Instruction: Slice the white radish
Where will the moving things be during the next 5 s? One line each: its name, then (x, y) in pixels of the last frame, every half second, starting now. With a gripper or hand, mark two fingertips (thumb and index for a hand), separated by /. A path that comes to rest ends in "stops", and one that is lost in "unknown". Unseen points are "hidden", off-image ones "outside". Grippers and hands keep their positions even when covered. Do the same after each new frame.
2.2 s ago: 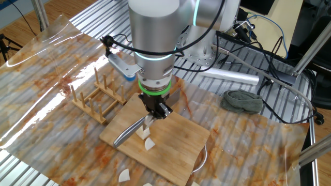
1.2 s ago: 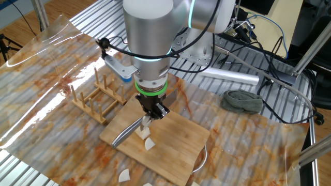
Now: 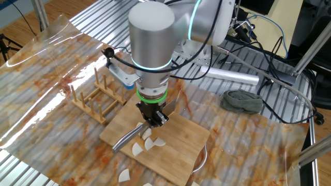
steel cleaver: (148, 123) (148, 121) (148, 122) (150, 122) (150, 118) (148, 115) (146, 115) stops
gripper: (152, 127)/(152, 127) (152, 126)/(152, 126) (153, 127)/(153, 127) (156, 125)/(155, 125) (155, 120)/(154, 120) (153, 118)/(152, 118) (150, 119)/(150, 118) (150, 118)/(150, 118) (151, 121)/(150, 121) (150, 121)/(150, 120) (150, 118)/(149, 118)

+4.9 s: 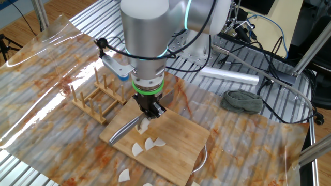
steel cleaver: (145, 115) (144, 118) (145, 123) (145, 123) (147, 121) (148, 116) (144, 116) (142, 116) (142, 118) stops
gripper: (150, 119)/(150, 119) (150, 122)/(149, 122) (149, 127)/(149, 127) (151, 127)/(151, 126) (152, 125)/(152, 125) (152, 119)/(152, 119) (150, 118)/(150, 118) (148, 118)/(148, 118) (147, 119)/(147, 118) (147, 123)/(147, 123) (147, 123)/(147, 122)

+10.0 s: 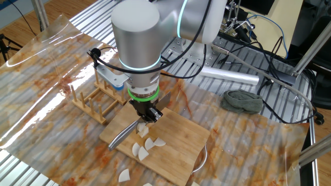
steel cleaver: (143, 119) (142, 121) (142, 122) (142, 121) (144, 118) (143, 119) (142, 119) (140, 120) (137, 121) (133, 123) (130, 129)
human hand: outside outside outside outside outside outside outside outside (115, 172)/(129, 150) (113, 158)/(129, 134) (118, 155)/(131, 133)
gripper: (147, 122)/(147, 121) (146, 119)/(146, 119) (146, 126)/(146, 126) (147, 125)/(146, 125) (148, 121)/(148, 121) (147, 123)/(147, 123) (147, 123)/(147, 122) (146, 123)/(146, 123) (141, 124)/(141, 124) (138, 127)/(137, 126) (134, 133)/(134, 133)

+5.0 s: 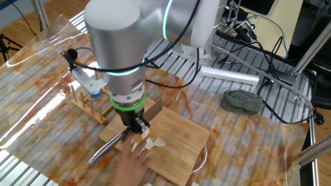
steel cleaver: (130, 129) (130, 128) (131, 129) (130, 124) (125, 113) (115, 102) (105, 97) (97, 94) (92, 92) (92, 93) (98, 95)
human hand: (118, 155)/(131, 133) (111, 166)/(119, 156) (108, 169)/(118, 157) (117, 174)/(126, 162) outside outside outside outside outside outside outside
gripper: (135, 132)/(134, 132) (134, 132)/(134, 132) (135, 132)/(135, 132) (135, 126)/(134, 126) (129, 113)/(129, 113) (118, 104)/(118, 104) (108, 99)/(108, 99) (99, 96)/(98, 96) (96, 94)/(96, 94) (98, 95)/(97, 95) (103, 98)/(103, 98)

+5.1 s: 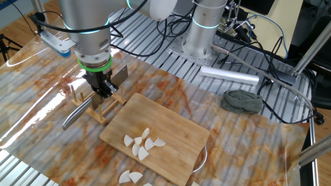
steel cleaver: (99, 95) (98, 98) (98, 100) (99, 103) stops
gripper: (103, 98)/(103, 98) (101, 102)/(101, 102) (102, 105)/(102, 105) (104, 108)/(104, 108) (104, 109)/(103, 109) (104, 110)/(102, 108) (108, 111)/(97, 103) (110, 107)/(98, 98) (112, 101)/(99, 93) (119, 101)/(105, 92) (128, 102)/(117, 97)

